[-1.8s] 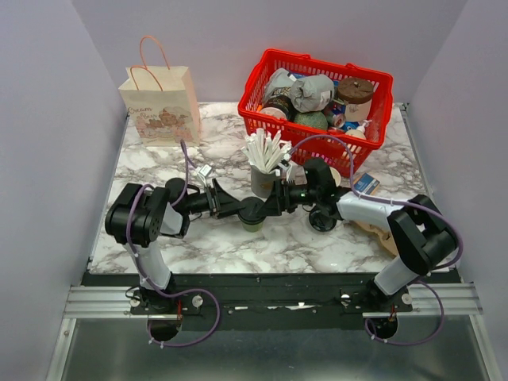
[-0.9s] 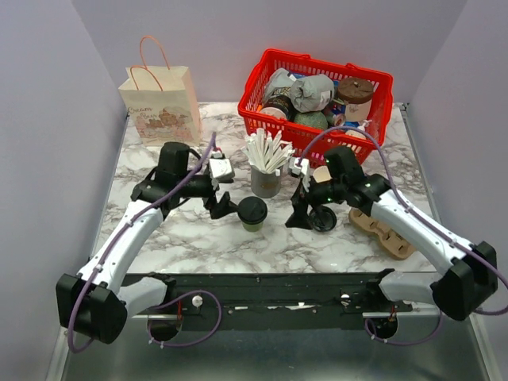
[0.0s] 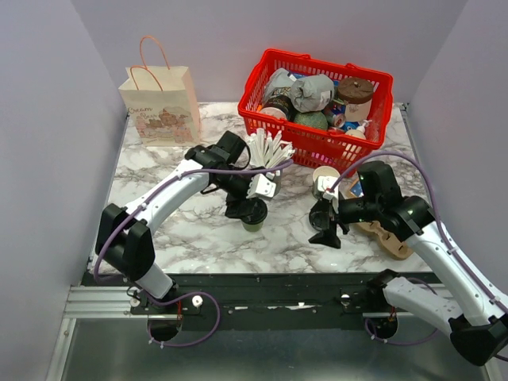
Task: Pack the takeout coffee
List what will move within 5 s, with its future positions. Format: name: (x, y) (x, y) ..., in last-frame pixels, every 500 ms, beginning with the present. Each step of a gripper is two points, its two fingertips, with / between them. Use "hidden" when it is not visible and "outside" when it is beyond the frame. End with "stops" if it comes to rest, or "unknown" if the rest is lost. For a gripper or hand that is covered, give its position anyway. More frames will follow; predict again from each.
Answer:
green coffee cup with black lid: (252, 214) (252, 214) (252, 215) (252, 216) (222, 213) (176, 219) (141, 227) (131, 227) stops
robot's left gripper: (258, 195)/(251, 220) (260, 197)/(253, 221) (259, 199)/(252, 222) (259, 201)/(252, 223) (234, 198)/(231, 221) (173, 203)/(181, 223) (130, 210)/(146, 224) (116, 214)/(136, 226) (115, 202)/(138, 215) (158, 174)/(179, 195) (176, 173)/(196, 194)
robot's right gripper: (309, 239)/(311, 210) (311, 239)/(313, 211) (309, 238)/(312, 210) (309, 237)/(312, 209) (308, 236)/(311, 210) (306, 235)/(308, 209) (304, 231)/(306, 207) (303, 231)/(306, 207) (306, 219)/(314, 197) (355, 218)/(367, 207) (377, 225)/(389, 214)

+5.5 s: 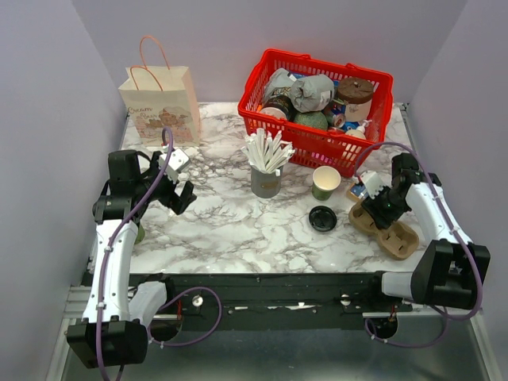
brown cardboard cup carrier: (383, 227) (383, 227) (383, 227) (389, 206) (348, 219) (332, 236) (337, 255) (345, 260) stops
robot's left gripper: (177, 176)/(197, 196) (177, 177)/(197, 196) (178, 177)/(197, 196) (178, 176)/(197, 195) (178, 175)/(198, 193) (178, 174)/(198, 193) (177, 175)/(197, 194) (179, 174)/(199, 193) (170, 140)/(194, 159) (125, 93)/(156, 107) (139, 69)/(159, 90)
robot's right gripper: (379, 227)/(389, 216) (379, 230)/(388, 220) (380, 231)/(386, 224) (386, 210)/(392, 204) (358, 217)/(362, 210) (302, 232)/(302, 225) (326, 259)/(325, 251) (347, 257)/(346, 249) (343, 252)/(339, 229) (318, 236)/(318, 212) (313, 233)/(313, 210)

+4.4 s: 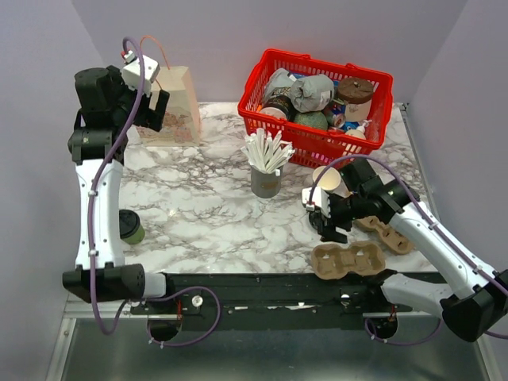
paper bag with orange handles: (163, 106) (163, 106) (163, 106) (163, 106) (163, 106) (163, 106) (163, 108) (174, 132) (190, 165) (194, 175) (194, 175)
robot's left gripper: (131, 93)/(163, 108) (136, 76)/(158, 96) (148, 81)/(159, 98) (162, 117)/(162, 117) (160, 82)/(169, 104) (169, 78)/(176, 98) (176, 96)/(177, 101) (173, 118)/(173, 118) (201, 161)/(201, 161) (210, 145)/(214, 162) (140, 84)/(159, 106)
robot's right gripper: (321, 239)/(320, 215) (313, 233)/(313, 210) (314, 236)/(314, 212) (311, 235)/(311, 212) (309, 232)/(310, 209) stops

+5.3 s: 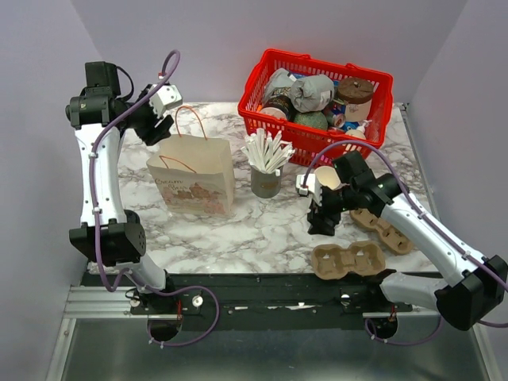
paper bag with orange handles: (194, 175) (194, 175) (194, 175) (195, 176) (202, 191) (202, 188) (203, 192) (206, 189) stops
robot's left gripper: (160, 116)/(170, 134) (175, 121)/(179, 135) (174, 129)/(176, 138) (177, 143)/(177, 144) (176, 170)/(176, 170) (173, 172)/(173, 172) stops
robot's right gripper: (309, 232)/(310, 209) (310, 232)/(312, 209) (312, 234)/(313, 211) (319, 238)/(319, 214) (340, 256)/(336, 233) (348, 267)/(342, 247) (350, 266)/(345, 250) stops

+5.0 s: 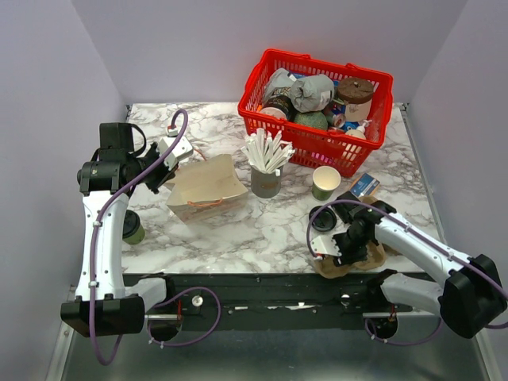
brown cardboard cup carrier: (348, 256) (344, 254) (311, 186) (238, 156) (204, 178) (196, 197) (203, 208) (206, 214) (211, 222) (215, 221) (222, 225)
paper bag with orange handles: (206, 189) (206, 189) (207, 191) (210, 198) (209, 205) (208, 210) (210, 215) (212, 216) (215, 220) (218, 217) (224, 221)
robot's left gripper: (175, 175)/(175, 175) (175, 175)/(175, 175) (179, 176)/(179, 176) (179, 181)/(179, 181) (178, 188)/(178, 188) (177, 193)/(177, 193) (177, 192)/(177, 192) (180, 200)/(180, 200) (185, 206)/(185, 206) stops
robot's right gripper: (349, 263)/(344, 251) (344, 257)/(342, 249) (311, 198)/(311, 188) (245, 154)/(243, 142) (211, 198)/(206, 186) (200, 208)/(195, 197) (204, 217)/(200, 206) (202, 216)/(198, 206) (210, 221)/(205, 211) (219, 217)/(215, 207) (227, 221)/(222, 212)

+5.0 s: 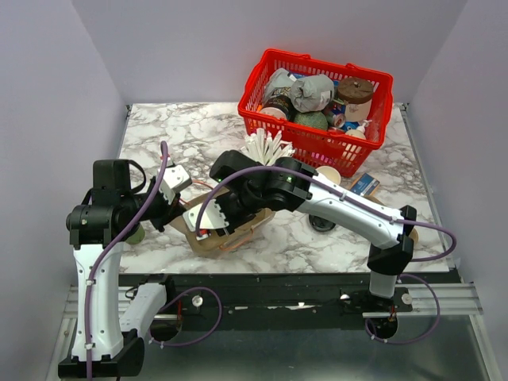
brown cardboard cup carrier: (222, 225) (226, 225) (230, 227) (236, 229) (245, 231) (253, 233) (260, 233) (261, 234) stops
paper bag with orange handles: (224, 221) (226, 225) (234, 227) (239, 227) (245, 234) (253, 238) (261, 238) stops
robot's left gripper: (187, 210)/(187, 210) (193, 212)/(193, 212) (199, 211)/(199, 211) (196, 208)/(196, 208) (194, 194)/(201, 202) (189, 196)/(201, 208) (192, 196)/(204, 208) (195, 196)/(206, 207) (196, 194)/(208, 205) (197, 192)/(209, 204) (211, 183)/(222, 198)
robot's right gripper: (227, 221)/(222, 212) (230, 223)/(225, 215) (232, 220)/(227, 211) (239, 221)/(235, 212) (241, 226)/(235, 217) (252, 232)/(247, 224) (257, 234)/(253, 226) (263, 240)/(258, 232) (264, 241)/(256, 229) (263, 240)/(251, 220) (263, 227)/(252, 202)

